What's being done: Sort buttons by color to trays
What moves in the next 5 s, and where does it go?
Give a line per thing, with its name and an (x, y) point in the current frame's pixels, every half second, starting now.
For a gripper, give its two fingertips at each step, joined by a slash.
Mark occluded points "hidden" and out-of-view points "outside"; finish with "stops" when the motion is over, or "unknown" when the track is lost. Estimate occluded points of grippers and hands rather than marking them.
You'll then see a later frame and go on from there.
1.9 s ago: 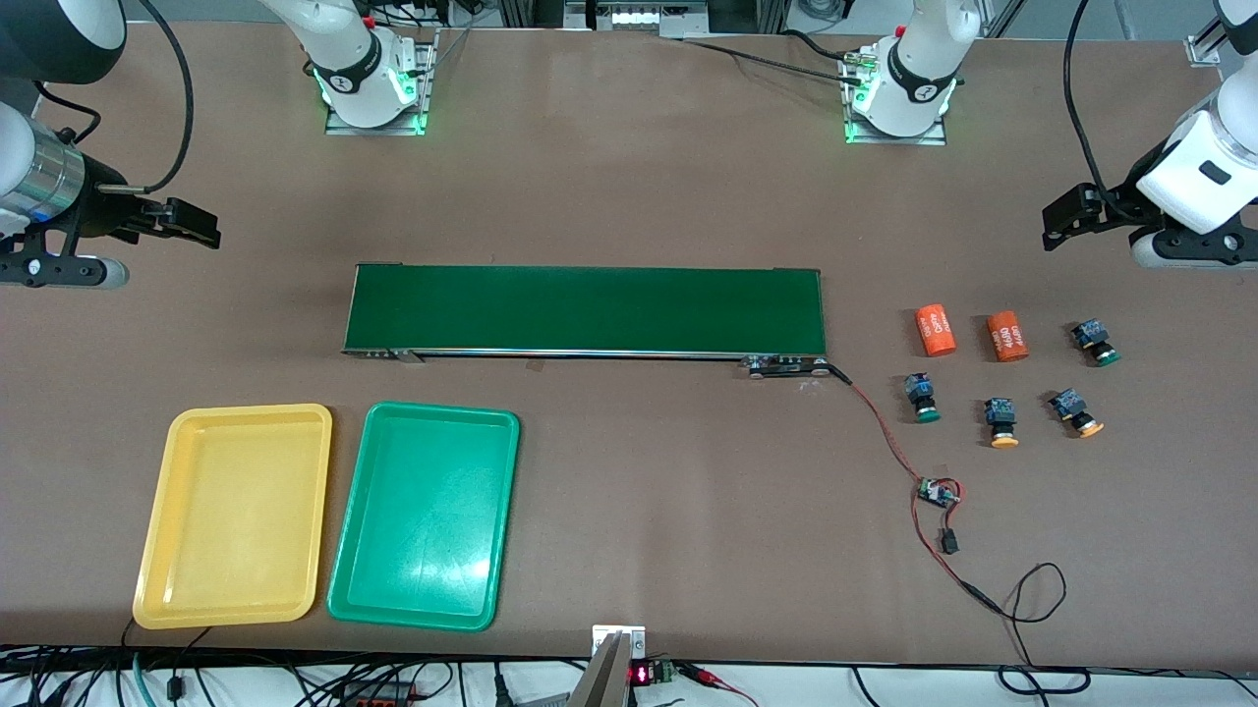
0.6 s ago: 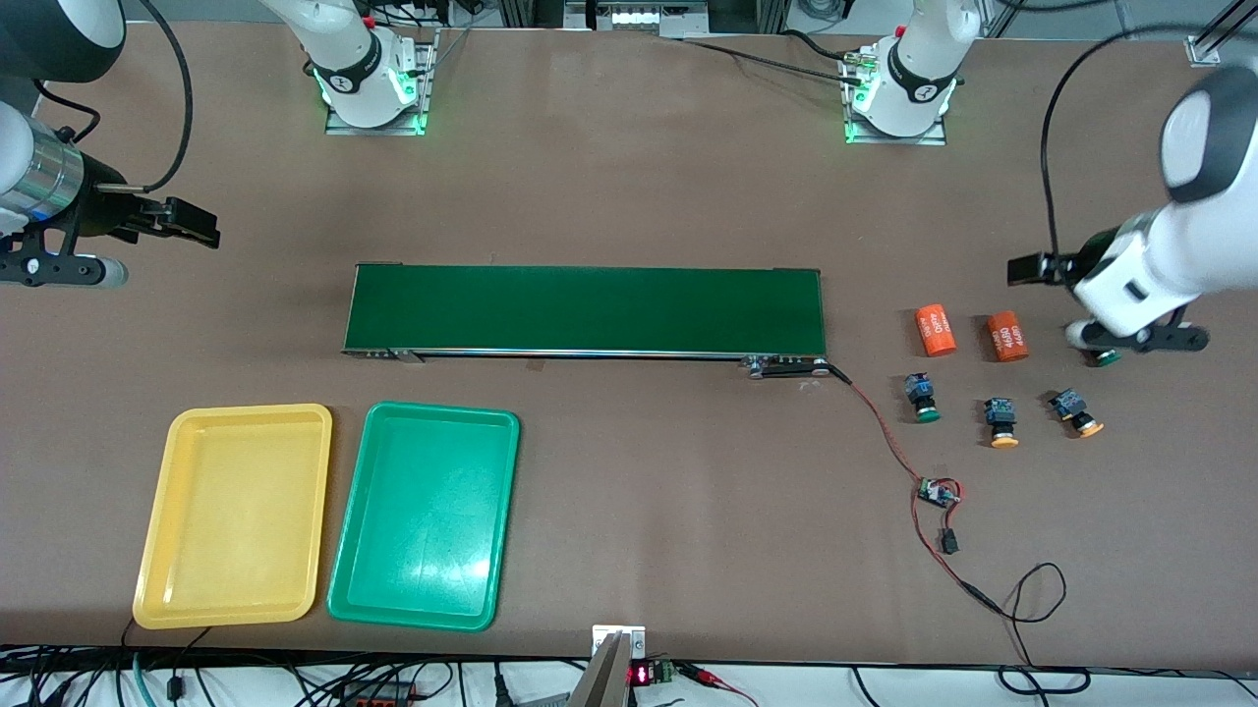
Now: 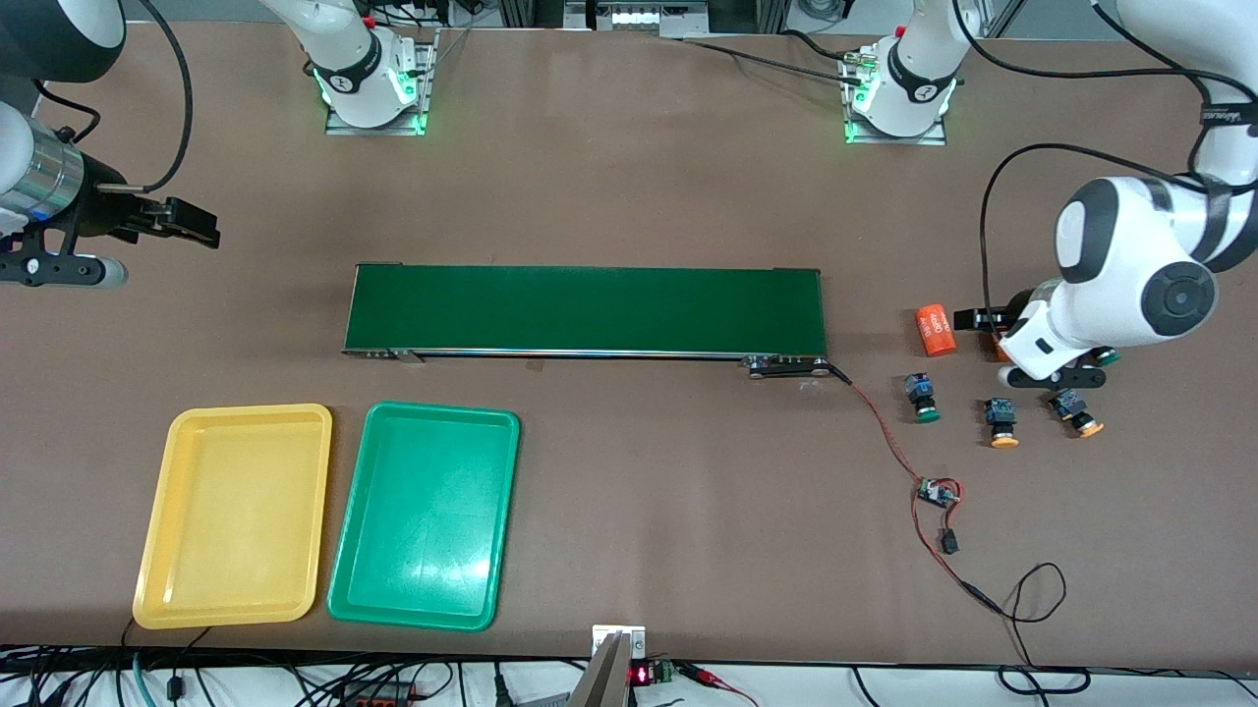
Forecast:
orange cylinder: (936, 330) (936, 330) (936, 330) (934, 317) (835, 300) (783, 302) (766, 301) (755, 299) (743, 300) (731, 300) (719, 300)
robot's left gripper: (958, 325)/(1010, 324) (922, 331)/(965, 331) (922, 330)/(948, 330) (933, 314)/(959, 329) (812, 282)/(825, 309) (788, 289)/(789, 317) (791, 282)/(796, 334) (858, 313)/(897, 358) (897, 350)/(955, 358) (917, 381)/(972, 383) (905, 393)/(938, 394)

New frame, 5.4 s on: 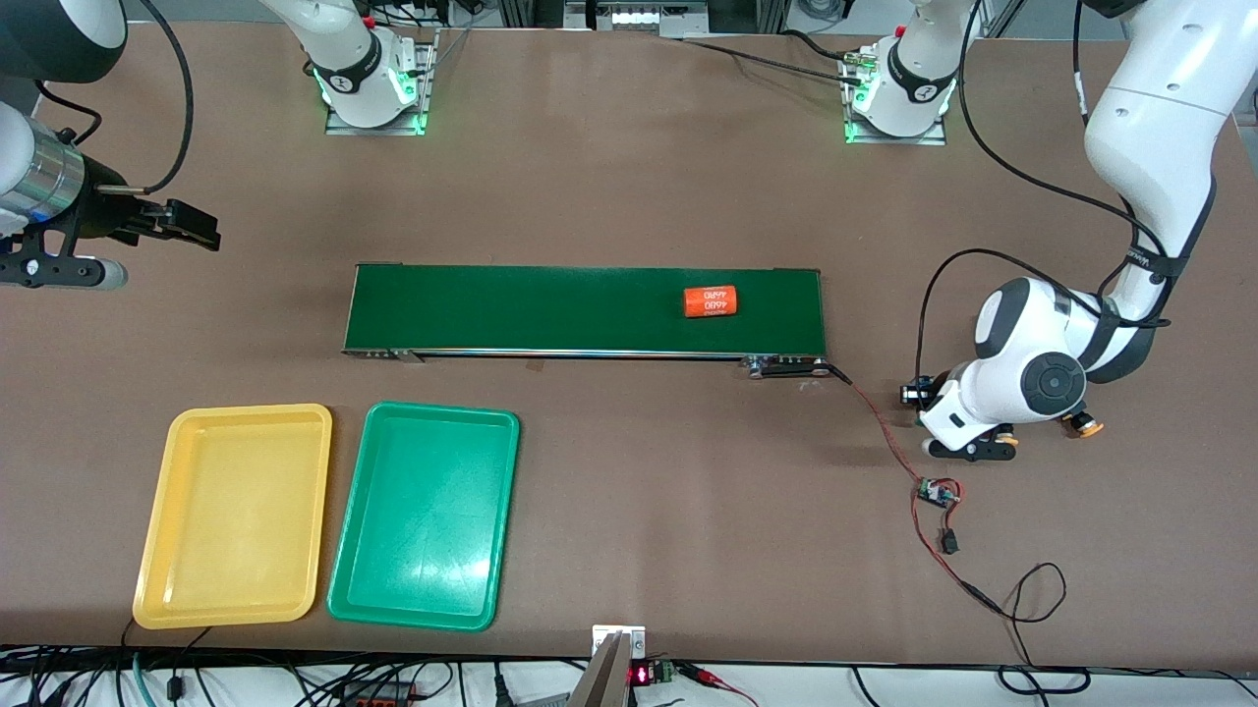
orange cylinder: (710, 300) (698, 300) (686, 300) (674, 300) (662, 300) (650, 300) (638, 300) (627, 300) (615, 300) (604, 300) (592, 300)
green push button: (922, 397) hidden hidden hidden (748, 318) (741, 318) (728, 318) (717, 318) (705, 318) (695, 318) (683, 318)
yellow push button: (1000, 422) (1000, 422) (1000, 422) (1000, 422) (1000, 422) (1000, 422) (1000, 422) (1000, 422) (1000, 422) (929, 395) hidden
robot's left gripper: (910, 399)/(928, 399) (820, 344)/(840, 344) (753, 313)/(771, 313) (746, 313)/(777, 312) (748, 330)/(802, 325) (873, 382)/(930, 369) (972, 414)/(1029, 407) (975, 415)/(1028, 413) (984, 414)/(1008, 414) (917, 383)/(942, 384) (785, 327)/(809, 327)
robot's right gripper: (140, 239)/(214, 244) (140, 239)/(214, 244) (140, 239)/(214, 244) (140, 239)/(214, 244) (140, 239)/(214, 244) (148, 243)/(220, 247) (194, 245)/(261, 248) (314, 268)/(378, 274) (401, 270)/(463, 275) (483, 257)/(542, 264) (509, 262)/(564, 273)

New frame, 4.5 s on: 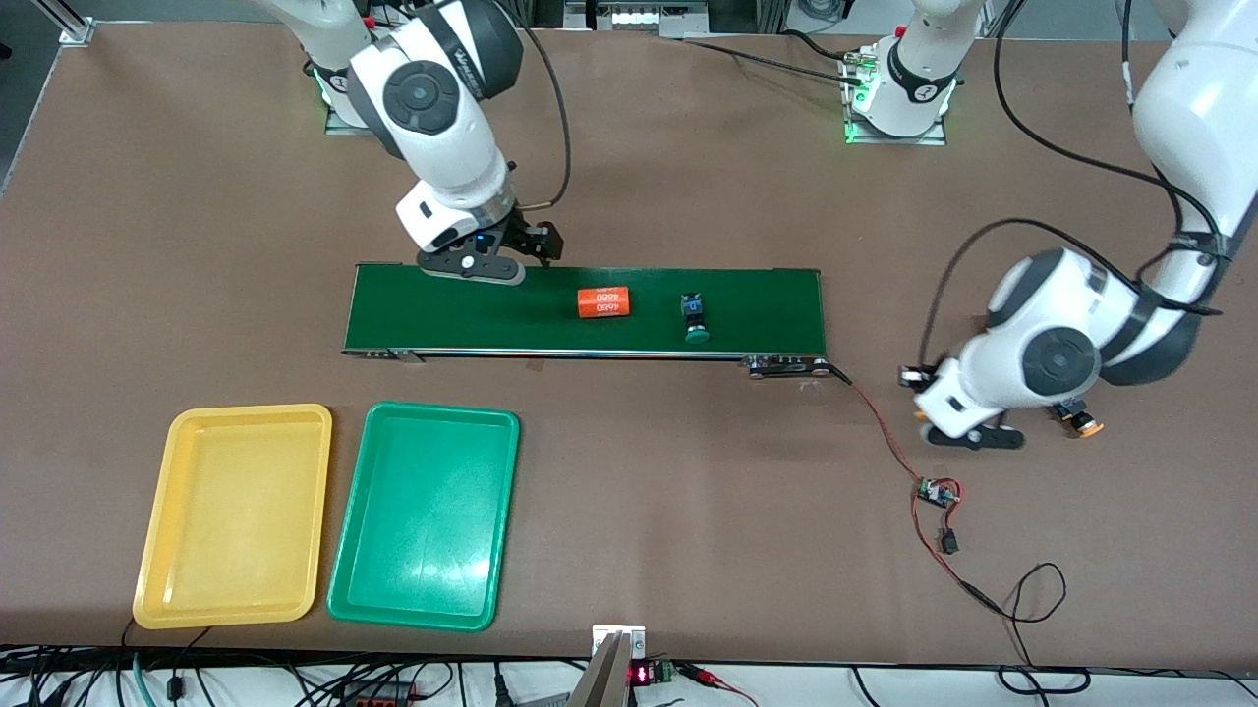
orange cylinder: (603, 300) (592, 300) (579, 300) (567, 300) (555, 300) (544, 300) (531, 300) (518, 300) (505, 300) (493, 300) hidden
orange cylinder: hidden hidden (1006, 336) (1006, 336) hidden (1006, 336) (1006, 336) (1006, 336) (973, 344) (846, 329) (776, 321)
green push button: (694, 318) (682, 318) (670, 318) (658, 318) (646, 318) (634, 318) (622, 319) (611, 320) (598, 320) hidden hidden
yellow push button: (924, 393) hidden (751, 314) (747, 315) (736, 316) (723, 316) (711, 316) (699, 316) (686, 316) (674, 316) (663, 316)
robot's left gripper: (909, 379)/(934, 380) (778, 323)/(802, 323) (743, 308)/(775, 306) (769, 331)/(823, 323) (877, 361)/(935, 349) (976, 367)/(1035, 361) (990, 352)/(1042, 346) (998, 343)/(1024, 341) (956, 349)/(984, 354) (844, 327)/(866, 346) (773, 308)/(788, 332)
robot's right gripper: (486, 257)/(545, 264) (509, 262)/(564, 273) (506, 266)/(562, 277) (512, 262)/(567, 276) (545, 250)/(599, 263) (559, 276)/(614, 286) (584, 295)/(638, 303) (585, 299)/(638, 305) (581, 319)/(609, 322) (573, 330)/(592, 331) (527, 346)/(548, 349)

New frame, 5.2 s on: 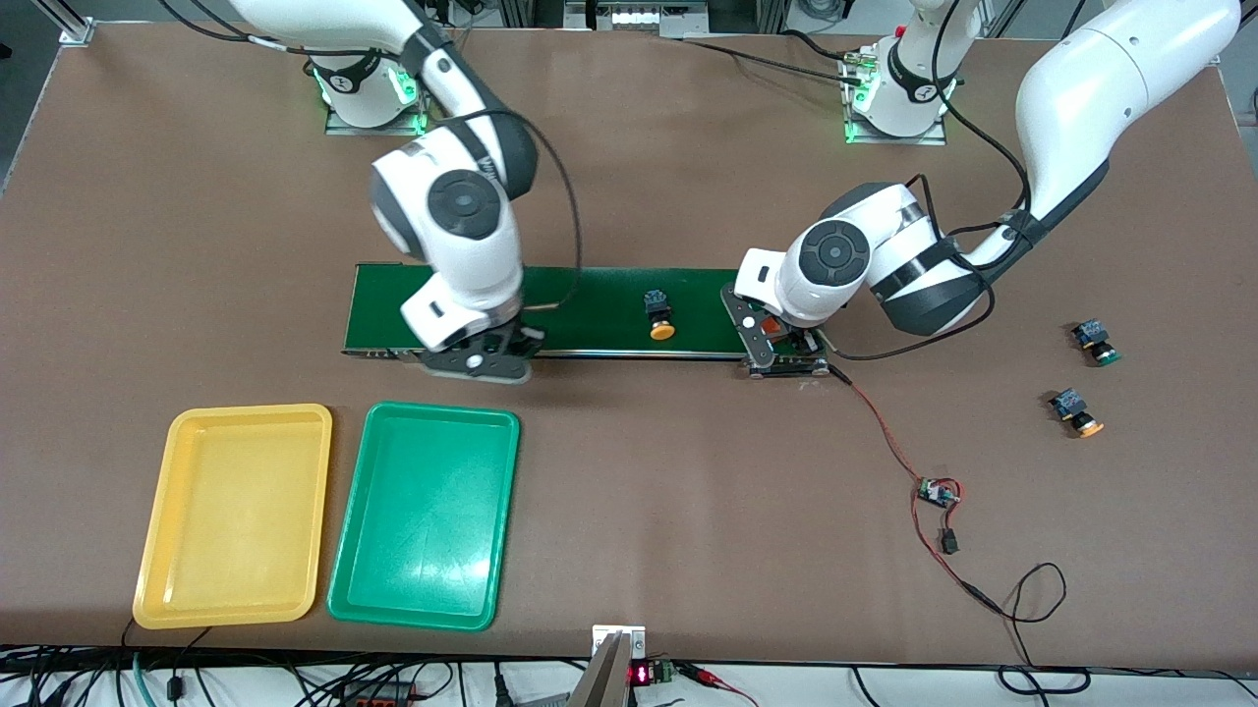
orange cylinder: hidden (466, 298) (454, 298) (443, 298) (431, 298) (418, 298) (404, 298) (393, 298) (382, 297) (370, 297) (360, 297)
orange cylinder: (773, 320) (754, 307) (732, 289) (725, 298) (718, 309) (704, 306) (689, 300) (675, 296) (667, 300) (657, 300) (642, 298)
yellow push button: (658, 316) (647, 314) (633, 314) (622, 314) (611, 314) (599, 314) (585, 314) (574, 314) (563, 314) (553, 314) (529, 334)
yellow push button: (1075, 412) (1075, 412) (1075, 412) (1075, 412) hidden hidden (1075, 412) (1021, 398) (893, 356) (766, 318) (764, 318)
robot's left gripper: (773, 307)/(790, 338) (779, 311)/(807, 358) (884, 359)/(932, 393) (984, 394)/(1041, 404) (1054, 408)/(1112, 400) (1065, 426)/(1111, 409) (1060, 418)/(1080, 409) (1013, 399)/(1035, 394) (874, 348)/(897, 351) (762, 313)/(785, 316) (753, 315)/(798, 321)
robot's right gripper: (484, 361)/(506, 364) (371, 431)/(393, 432) (380, 486)/(402, 486) (388, 500)/(411, 498) (369, 502)/(426, 499) (412, 411)/(467, 424) (468, 337)/(525, 340) (515, 295)/(570, 293) (525, 293)/(579, 291) (539, 304)/(577, 303) (520, 326)/(543, 326)

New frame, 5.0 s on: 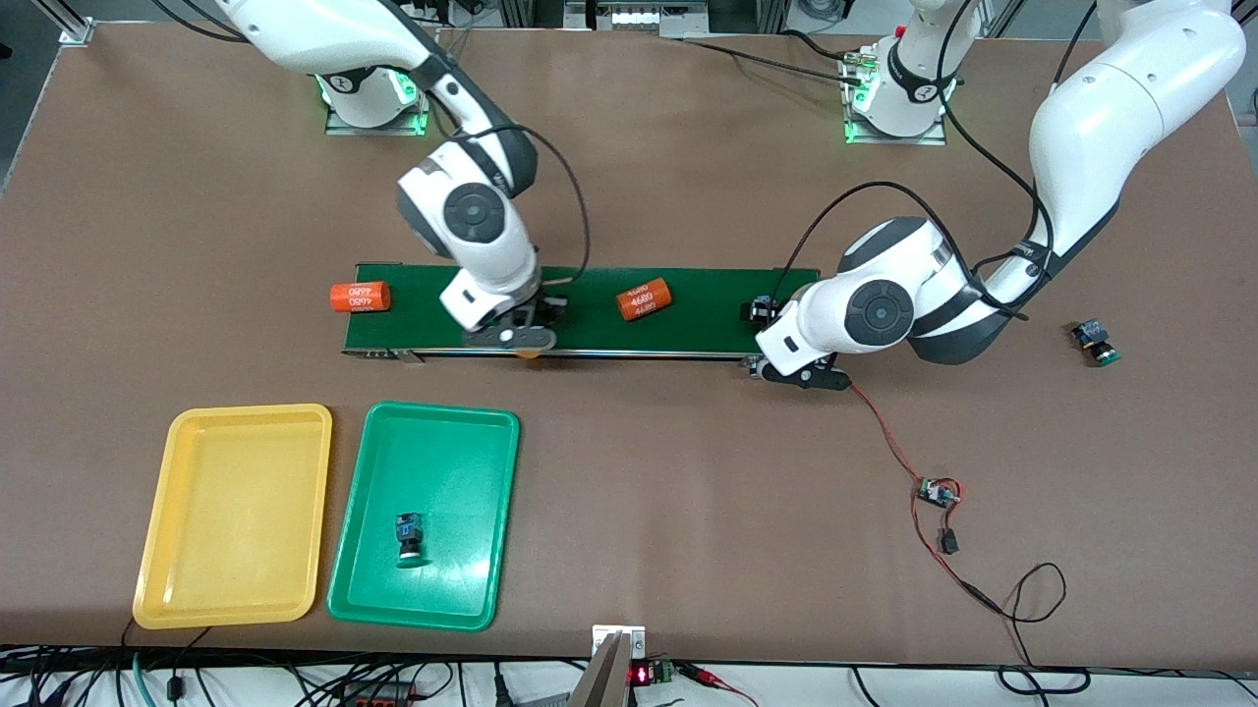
orange cylinder: (360, 297) hidden (308, 311) (297, 316) stops
orange cylinder: (643, 298) (632, 298) (621, 298) (610, 298) (599, 298) (587, 298) (576, 298) (565, 298) (554, 298) (543, 298) (532, 298)
yellow push button: (529, 334) hidden (265, 409) (259, 463) (258, 478) (272, 485) stops
yellow push button: (765, 318) (755, 320) (743, 320) (732, 320) (721, 320) (709, 320) (698, 319) (687, 318) (675, 318) (665, 318) (654, 318)
green push button: (1097, 344) hidden hidden (1097, 344) (1097, 344) (1097, 344) (1062, 350) (1013, 359) (908, 341) (809, 321) (762, 316)
robot's left gripper: (753, 314)/(798, 321) (827, 355)/(884, 355) (942, 385)/(1001, 374) (1017, 385)/(1076, 373) (1087, 358)/(1137, 341) (1072, 347)/(1111, 334) (1082, 348)/(1101, 343) (1013, 363)/(1034, 363) (902, 350)/(921, 350) (771, 314)/(793, 316) (755, 315)/(797, 318)
robot's right gripper: (523, 324)/(545, 325) (408, 363)/(434, 366) (277, 409)/(304, 410) (261, 458)/(287, 456) (244, 474)/(274, 472) (228, 473)/(288, 469) (257, 417)/(319, 417) (334, 350)/(392, 354) (431, 311)/(488, 313) (459, 306)/(517, 310) (459, 310)/(517, 315)

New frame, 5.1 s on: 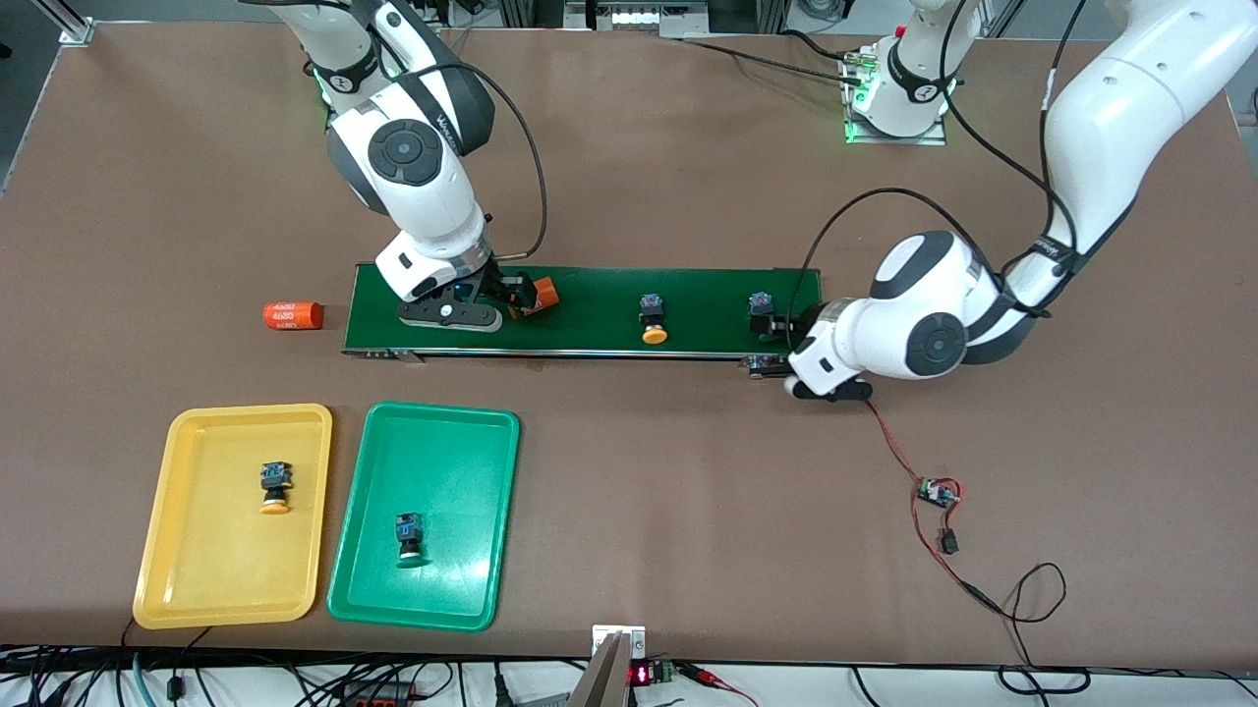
orange cylinder: (531, 298) (518, 298) (509, 298) (498, 298) (487, 298) (474, 298) (462, 298) (450, 298) (438, 298) (426, 298) (419, 298)
yellow push button: (653, 318) (640, 318) (631, 318) (620, 318) (608, 318) (594, 319) (572, 330) (548, 348) hidden (238, 452) (218, 473)
green push button: (761, 316) (752, 316) (743, 316) (732, 316) (720, 316) (707, 316) (694, 316) (682, 316) (670, 316) (658, 316) (651, 316)
robot's left gripper: (756, 320)/(802, 322) (825, 359)/(885, 361) (871, 345)/(938, 346) (977, 293)/(1054, 295) (1008, 241)/(1087, 239) (1010, 247)/(1090, 247) (1016, 252)/(1096, 250) stops
robot's right gripper: (460, 309)/(517, 315) (517, 286)/(573, 289) (530, 292)/(585, 295) (553, 289)/(607, 292) (561, 291)/(614, 295) (555, 303)/(604, 308) (561, 317)/(586, 320) (521, 340)/(547, 344) (374, 400)/(403, 401) (211, 443)/(242, 438) (200, 473)/(229, 467)

